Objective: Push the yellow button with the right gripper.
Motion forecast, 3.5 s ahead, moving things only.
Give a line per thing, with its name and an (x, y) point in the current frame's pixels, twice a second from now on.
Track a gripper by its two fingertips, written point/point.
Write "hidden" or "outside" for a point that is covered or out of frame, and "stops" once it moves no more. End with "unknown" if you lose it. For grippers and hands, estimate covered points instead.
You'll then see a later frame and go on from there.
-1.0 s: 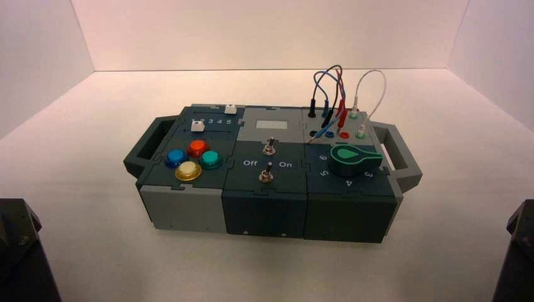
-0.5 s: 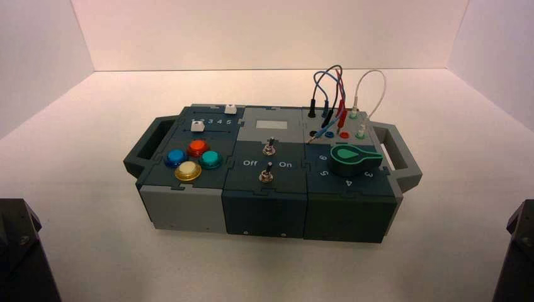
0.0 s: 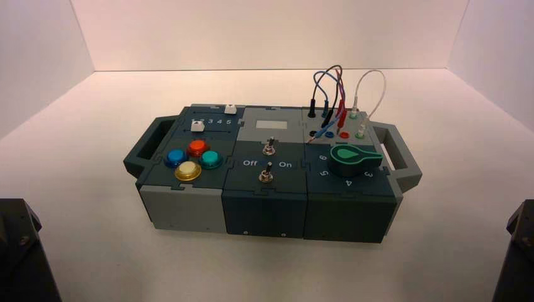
robot's left gripper: outside outside outside (103, 6)/(103, 6) (98, 26)/(98, 26) (88, 25)/(88, 25) stops
robot's right gripper: outside outside outside (267, 44)/(268, 44) (204, 102)/(204, 101) (189, 148)/(190, 147) (187, 160)/(187, 160) (187, 173)/(187, 173)

